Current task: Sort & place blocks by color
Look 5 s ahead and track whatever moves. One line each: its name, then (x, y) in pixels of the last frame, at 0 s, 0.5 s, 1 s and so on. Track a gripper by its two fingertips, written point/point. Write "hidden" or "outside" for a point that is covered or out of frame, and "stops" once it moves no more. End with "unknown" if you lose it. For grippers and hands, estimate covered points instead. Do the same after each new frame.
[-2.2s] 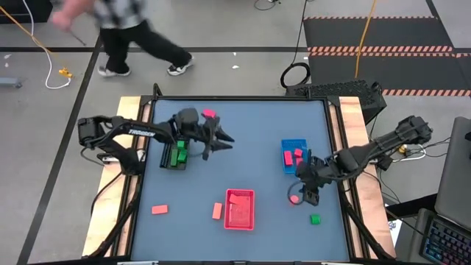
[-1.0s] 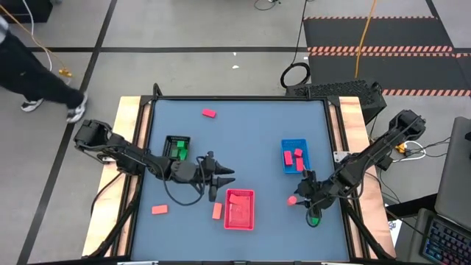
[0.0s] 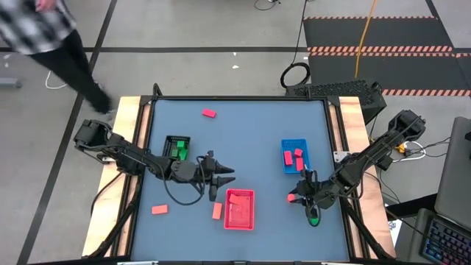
salmon cylinder block: (291, 198) (278, 206) (260, 205) (247, 205) (238, 208) stops
robot's left gripper: (235, 172)/(236, 179) (235, 172)/(236, 179) (235, 166)/(237, 172) (234, 168)/(235, 174) (230, 186)/(230, 192) (214, 201)/(216, 208) (213, 209)/(212, 216) (215, 206)/(214, 224) (219, 199)/(218, 219) stops
robot's right gripper: (290, 201)/(290, 195) (282, 210)/(280, 203) (260, 209)/(258, 203) (247, 209)/(245, 201) (248, 212)/(244, 195) stops

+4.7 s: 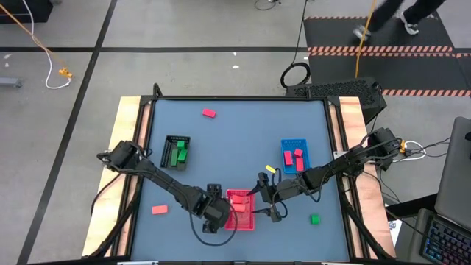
salmon rectangular block: (160, 210) (160, 210) (160, 210) (160, 210) (160, 210) (160, 210) (160, 210) hidden hidden hidden (188, 210)
robot's left gripper: (222, 200)/(220, 220) (220, 203)/(218, 218) (215, 202)/(214, 216) (227, 203)/(227, 219) (234, 203)/(235, 223) (196, 201)/(199, 214) (168, 201)/(171, 217) (159, 202)/(165, 216) (159, 201)/(163, 215) (161, 209)/(162, 215) (178, 211)/(179, 216)
robot's right gripper: (251, 211)/(247, 195) (251, 211)/(247, 195) (251, 211)/(247, 195) (258, 207)/(253, 191) (267, 205)/(263, 189) stops

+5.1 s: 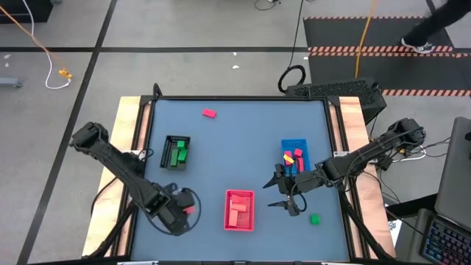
salmon rectangular block: (188, 210) (206, 209) (224, 209) (242, 208) (244, 213) (247, 218) stops
robot's left gripper: (186, 209)/(188, 215) (215, 198)/(217, 204) (232, 201)/(233, 207) (239, 204)/(240, 210) (245, 202)/(246, 217) (252, 198)/(253, 215) (276, 186)/(277, 202) (278, 182)/(279, 199) (278, 188)/(278, 205) (277, 191)/(277, 209) (275, 191)/(275, 208)
robot's right gripper: (268, 204)/(263, 188) (269, 203)/(265, 186) (279, 199)/(277, 183) stops

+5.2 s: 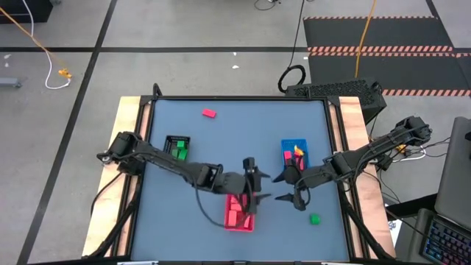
robot's left gripper: (272, 178)/(273, 194) (252, 151)/(253, 166) (253, 138)/(255, 152) (251, 142)/(254, 156) (250, 146)/(252, 160) (244, 143)/(246, 157) (245, 139)/(249, 153) stops
robot's right gripper: (276, 197)/(274, 182) (277, 201)/(274, 187) (287, 204)/(288, 194) (286, 204)/(283, 195) (280, 197)/(276, 185) (283, 191)/(284, 176) (313, 210)/(321, 198) (308, 213)/(320, 204) (310, 222)/(322, 214) stops

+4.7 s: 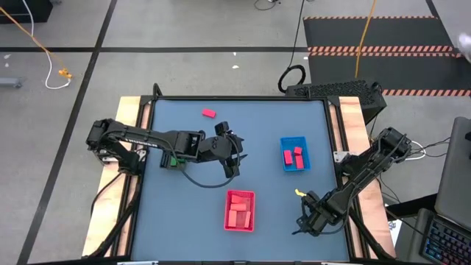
green cylinder block: hidden hidden hidden (296, 197) (287, 184) (272, 164) (268, 152) (270, 145) (270, 144) (269, 147) (268, 149)
robot's left gripper: (244, 140)/(247, 154) (244, 140)/(247, 154) (244, 140)/(248, 154) (245, 140)/(248, 153) (245, 140)/(248, 153) (242, 133)/(246, 146) (244, 133)/(247, 146) (250, 131)/(250, 140) (266, 145)/(266, 156) (267, 143)/(267, 154) (271, 150)/(271, 161)
robot's right gripper: (308, 223)/(320, 215) (313, 221)/(320, 216) (315, 223)/(320, 218) (300, 208)/(303, 203) (282, 190)/(283, 184) (270, 168)/(270, 161) (265, 154)/(267, 147) (268, 148)/(270, 141) (268, 153)/(268, 147) stops

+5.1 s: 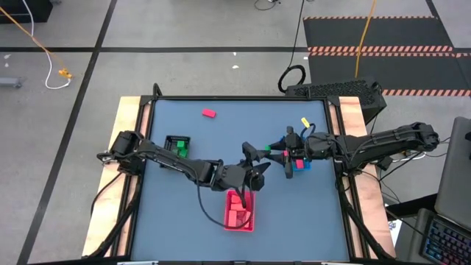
green cylinder block: (268, 149) (267, 154) (267, 158) (267, 158) (267, 159) (263, 158) (258, 158) (252, 144) (238, 131) hidden hidden
robot's left gripper: (271, 151)/(271, 162) (270, 151)/(270, 161) (270, 151)/(270, 162) (270, 155)/(270, 162) (271, 156)/(270, 163) (269, 154)/(268, 161) (263, 150)/(263, 156) (254, 137)/(256, 144) (238, 123)/(241, 129) (205, 113)/(211, 119) (170, 113)/(177, 118)
robot's right gripper: (265, 155)/(266, 148) (265, 162)/(265, 155) (265, 162)/(264, 155) (265, 162)/(264, 156) (265, 163)/(264, 153) (266, 167)/(264, 156) (266, 165)/(265, 154) stops

